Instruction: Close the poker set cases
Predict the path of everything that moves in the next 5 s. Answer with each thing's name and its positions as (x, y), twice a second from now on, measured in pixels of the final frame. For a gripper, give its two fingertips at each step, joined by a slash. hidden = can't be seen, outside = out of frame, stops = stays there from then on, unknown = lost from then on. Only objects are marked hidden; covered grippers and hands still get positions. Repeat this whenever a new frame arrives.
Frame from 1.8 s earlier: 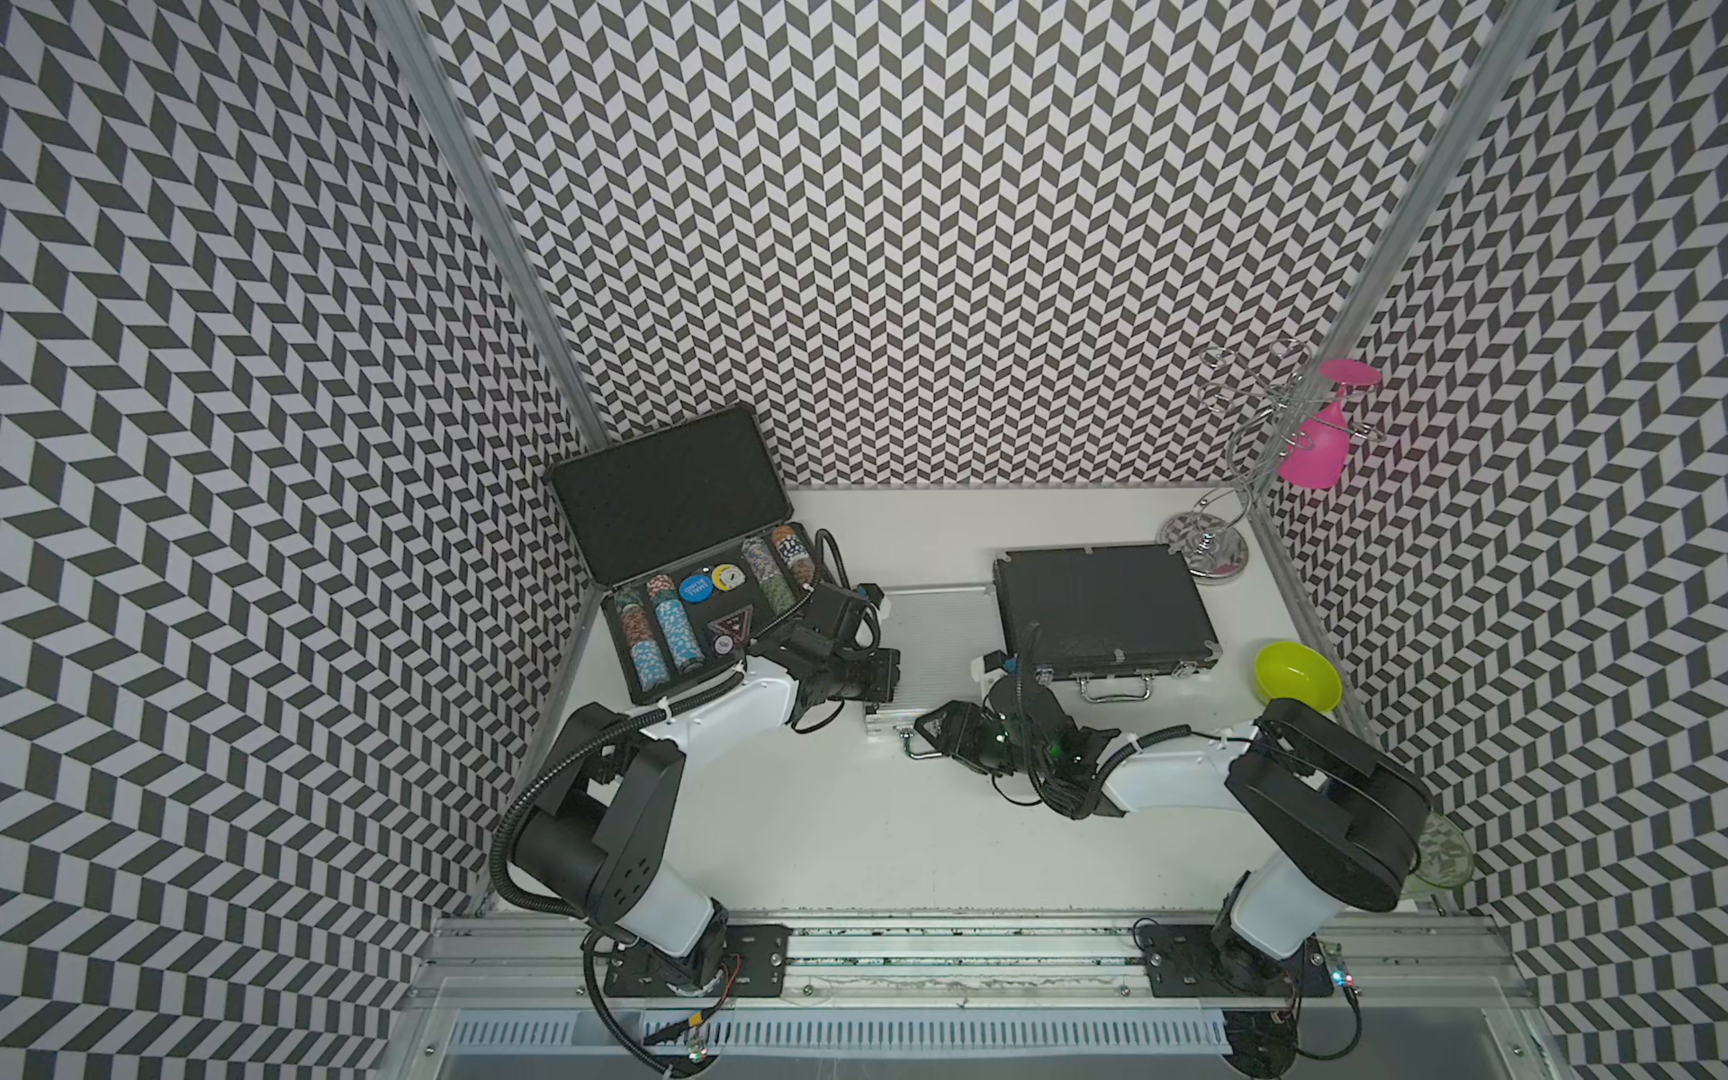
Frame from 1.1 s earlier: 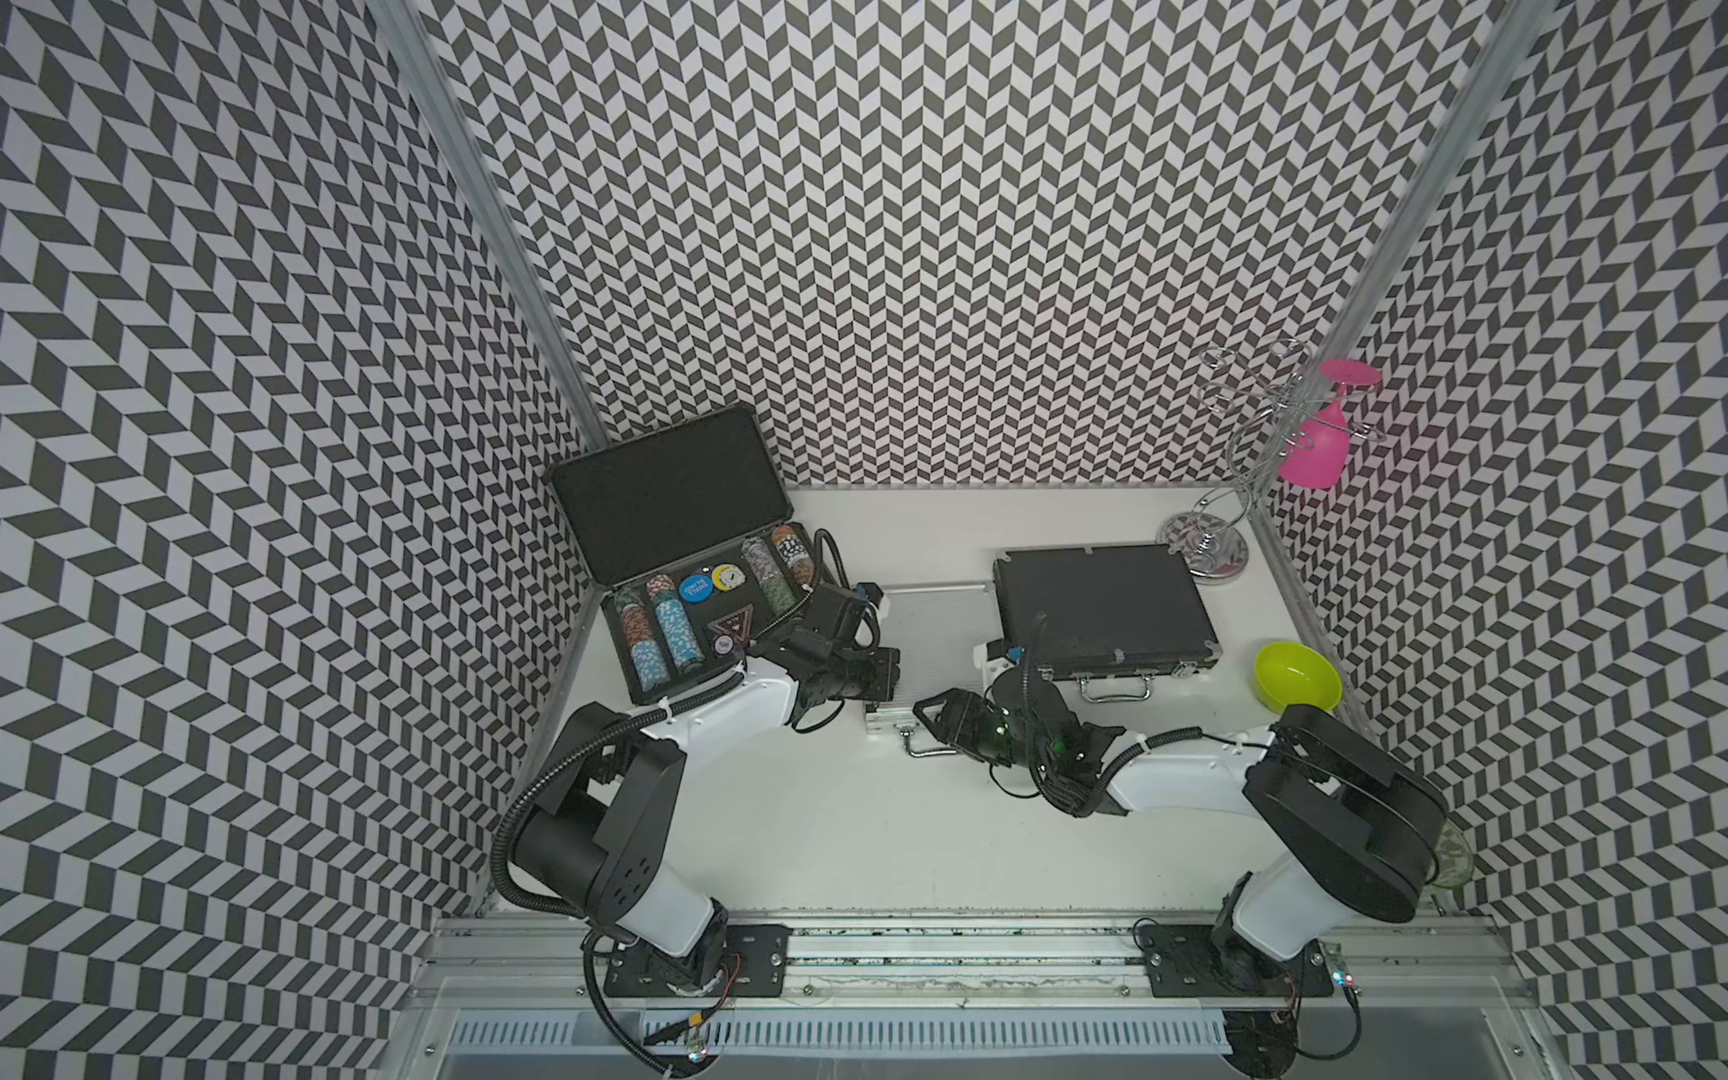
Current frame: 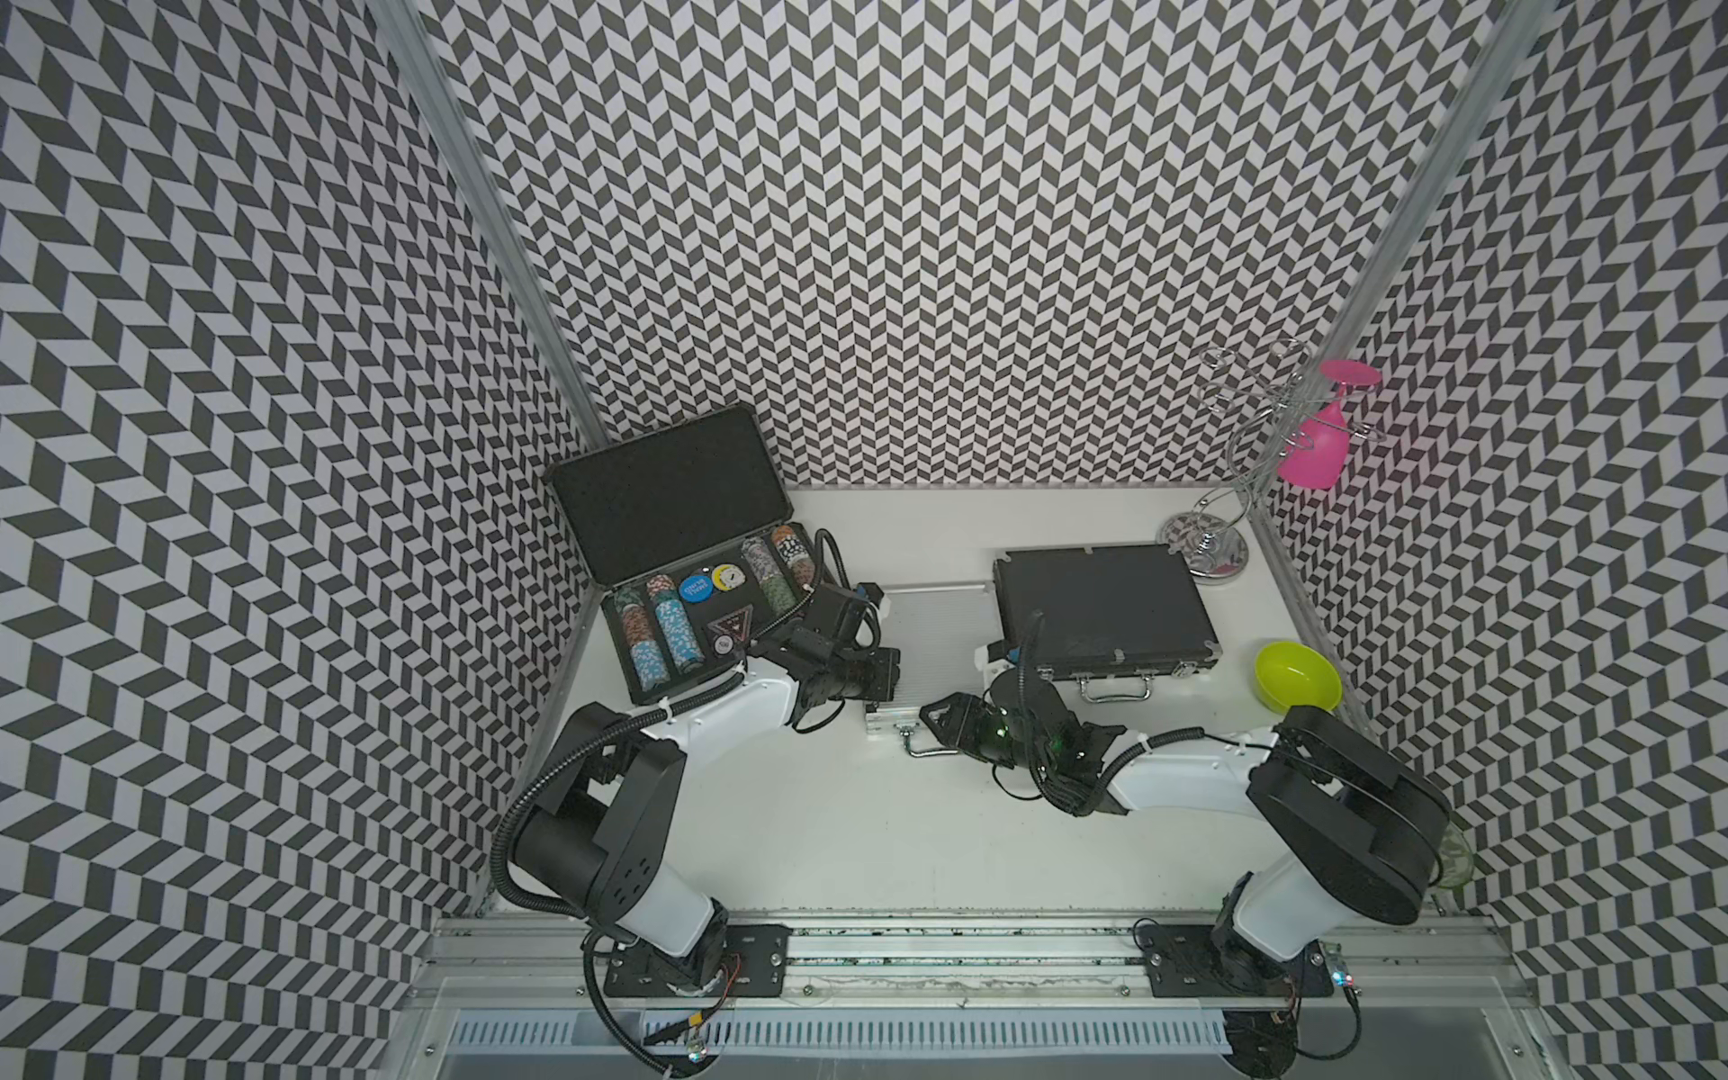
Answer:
robot's left gripper: (897, 675)/(898, 675) (897, 675)/(898, 675) (897, 675)/(898, 675) (897, 675)/(898, 675) (898, 675)/(899, 675) (899, 675)/(899, 675) (900, 674)/(901, 674) (901, 675)/(902, 675) (902, 675)/(903, 675) (899, 650)/(911, 650) (878, 600)/(914, 599)
robot's right gripper: (923, 710)/(941, 718) (944, 726)/(963, 732) (946, 744)/(960, 747) (941, 743)/(952, 748) (926, 729)/(942, 740) (919, 722)/(941, 739) (919, 717)/(943, 736) (919, 718)/(942, 737) (920, 717)/(942, 736) (929, 726)/(955, 740) (948, 723)/(977, 735)

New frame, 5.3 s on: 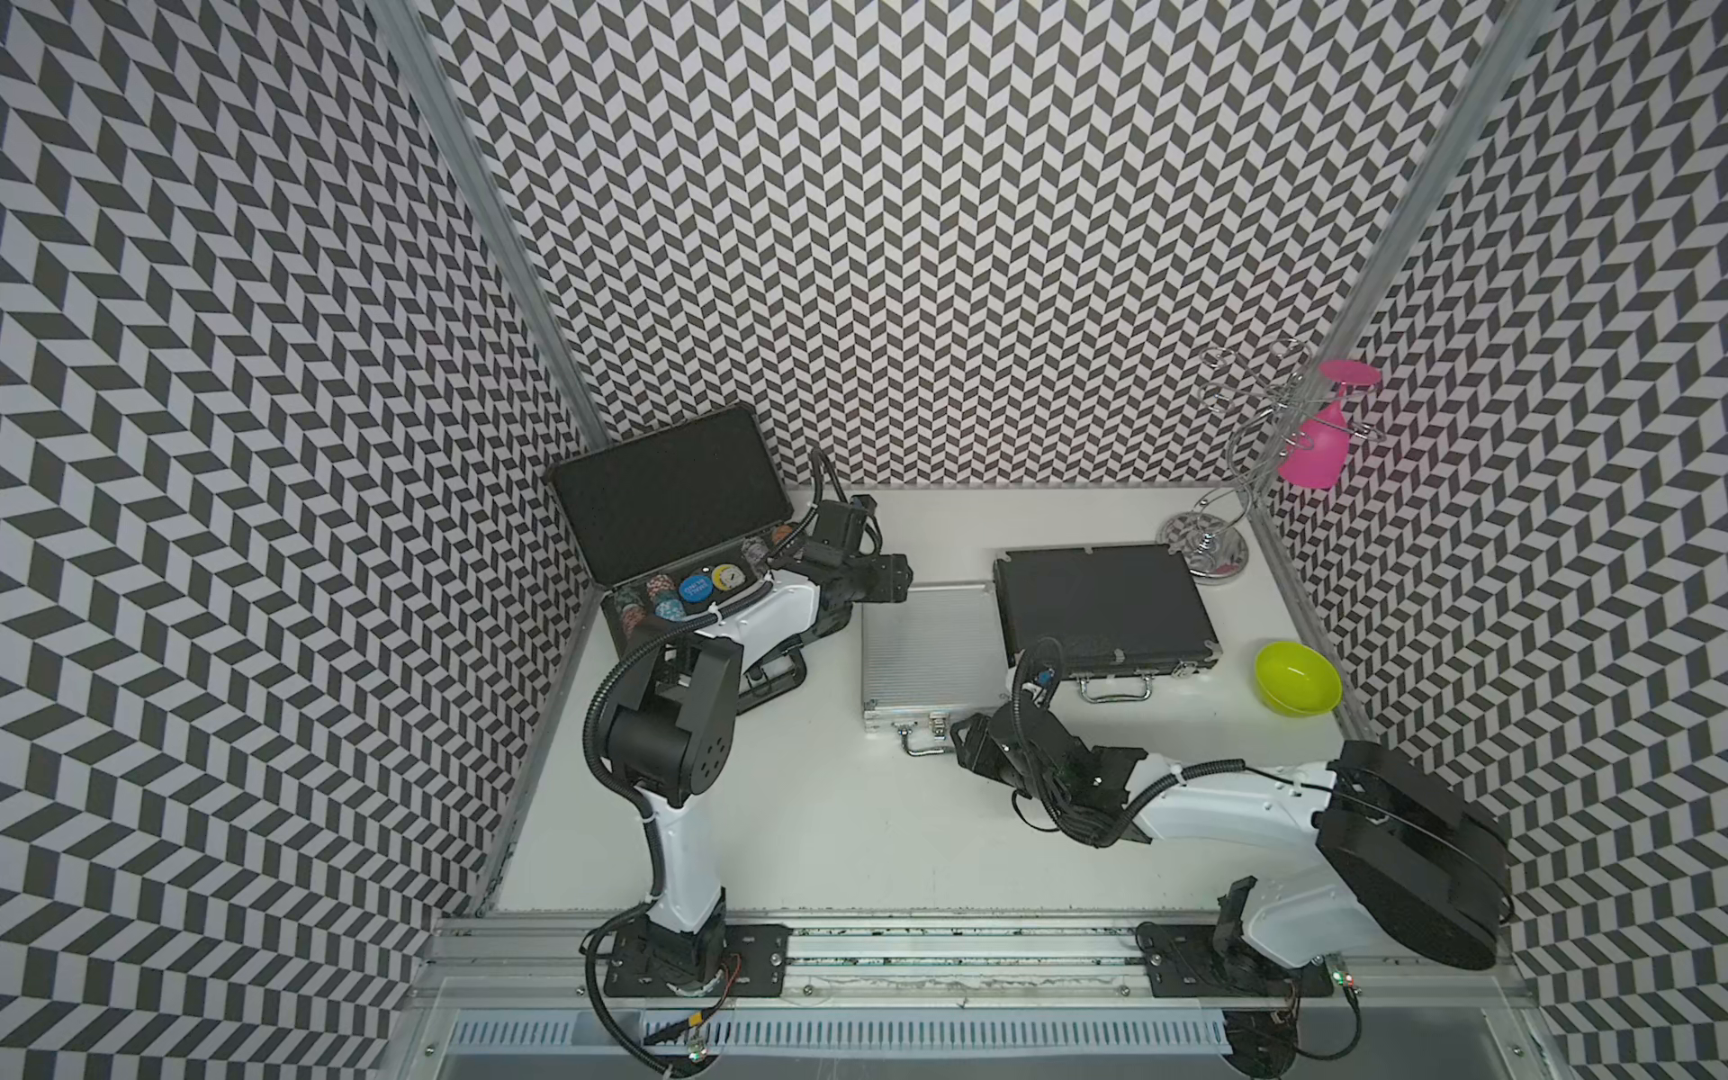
robot's left gripper: (873, 574)/(913, 575) (888, 568)/(929, 580) (881, 592)/(915, 605) (874, 606)/(908, 619) stops
robot's right gripper: (952, 728)/(983, 739) (951, 735)/(983, 744) (944, 728)/(978, 736) (936, 735)/(969, 749) (930, 734)/(958, 758) (929, 727)/(954, 753) (928, 723)/(952, 749) (923, 720)/(949, 748) (932, 718)/(959, 746) (930, 715)/(956, 743) (939, 706)/(969, 732)

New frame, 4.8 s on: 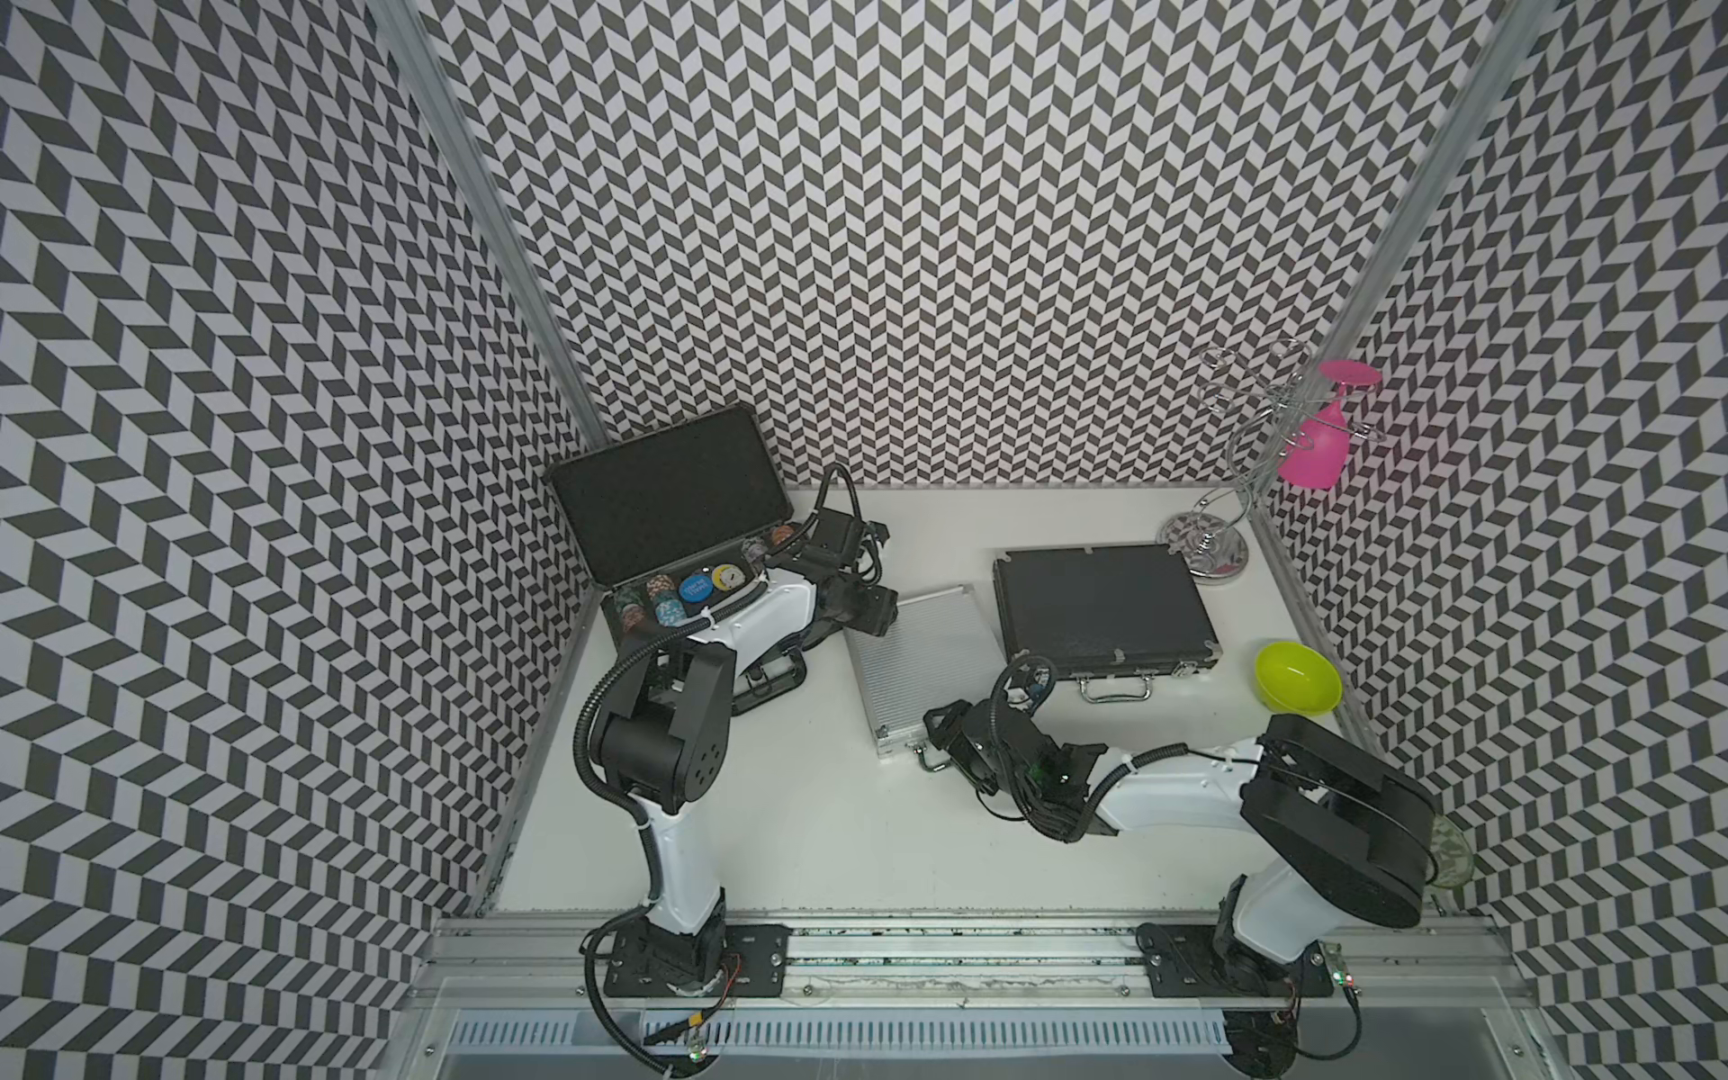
small silver case: (926, 670) (926, 670) (926, 670) (926, 670) (931, 665) (933, 657) (931, 648) (929, 640) (928, 639) (927, 632) (930, 608)
robot's left gripper: (864, 606)/(897, 617) (845, 591)/(892, 599) (830, 699)/(879, 694) (859, 693)/(894, 688) (870, 683)/(899, 678) (865, 649)/(896, 644) (863, 642)/(902, 635) (864, 669)/(902, 665) (844, 665)/(885, 660) (851, 690)/(882, 686) (868, 675)/(891, 672)
robot's right gripper: (928, 714)/(954, 742) (993, 675)/(1027, 697) (994, 656)/(1033, 661) (982, 687)/(1010, 687) (989, 696)/(1013, 699) (977, 681)/(1000, 687) (972, 663)/(998, 668) (969, 667)/(998, 671) (967, 663)/(997, 666) (965, 653)/(992, 655) (969, 624)/(996, 626)

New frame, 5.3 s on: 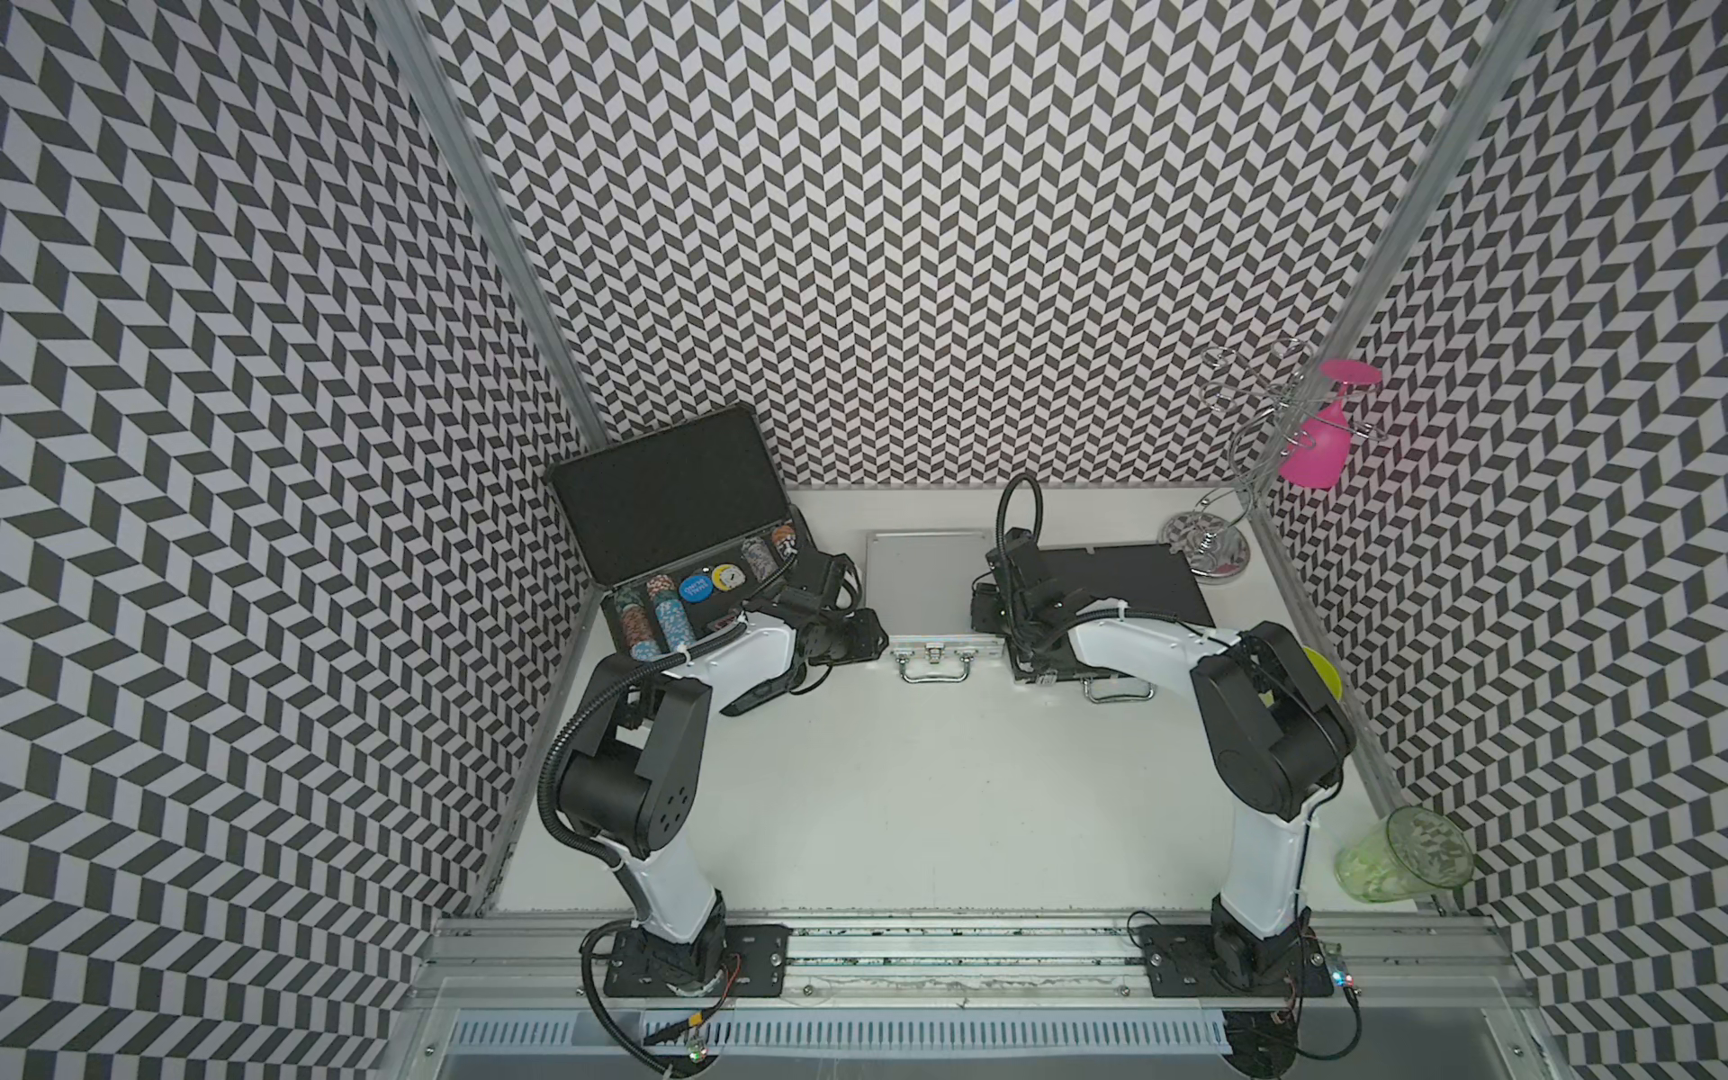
small silver case: (932, 594) (928, 561) (922, 542) stops
black case with silver handle: (1104, 613) (1104, 613) (1104, 613) (1104, 613) (1104, 613) (1104, 613) (1104, 613) (1101, 606) (1093, 586) (1084, 558) (1077, 539)
robot's left gripper: (869, 645)/(890, 641) (866, 598)/(887, 592) (865, 580)/(886, 575) (870, 582)/(902, 574) (947, 574)/(986, 574) (943, 581)/(982, 581) (929, 605)/(968, 605) (915, 599)/(953, 598) (898, 605)/(936, 602) (880, 600)/(918, 596) (820, 602)/(859, 594)
robot's right gripper: (969, 604)/(996, 607) (962, 568)/(989, 571) (956, 546)/(985, 549) (963, 554)/(997, 556) (1128, 590)/(1166, 607) (1120, 660)/(1152, 688) (1107, 653)/(1128, 686) (1097, 639)/(1115, 670) (1084, 614)/(1098, 640) (1073, 582)/(1084, 608) (1058, 556)/(1074, 579)

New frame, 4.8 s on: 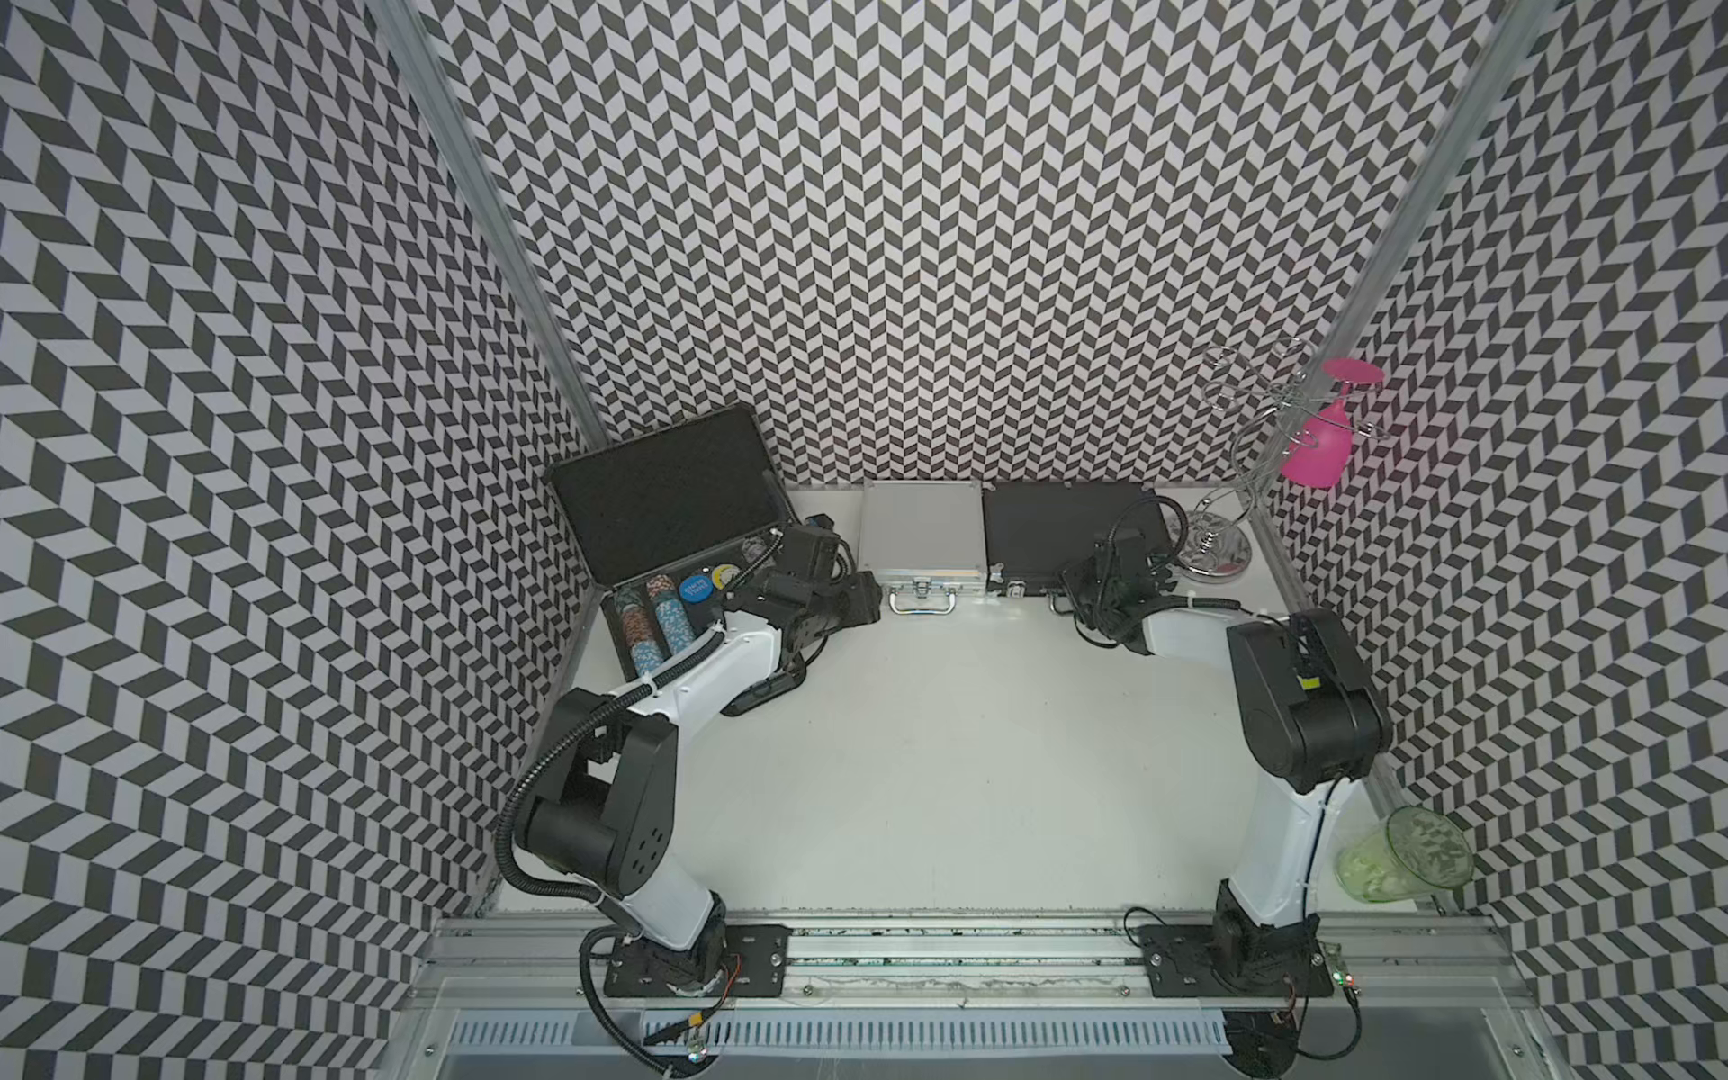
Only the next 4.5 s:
robot's left gripper: (841, 597)/(879, 590) (805, 610)/(841, 605) (805, 620)/(833, 625) (811, 622)/(824, 628) (814, 625)/(823, 630) (815, 628)/(823, 633) (836, 690)/(837, 690) (698, 614)/(729, 602) (605, 695)/(634, 668) (625, 682)/(645, 660)
robot's right gripper: (1064, 562)/(1076, 587) (1057, 553)/(1080, 572) (1025, 557)/(1052, 569) (1019, 561)/(1046, 573) (1022, 556)/(1049, 567) (1023, 560)/(1051, 571) (1026, 557)/(1054, 567) (901, 569)/(929, 565) (844, 588)/(871, 581) (856, 585)/(884, 581)

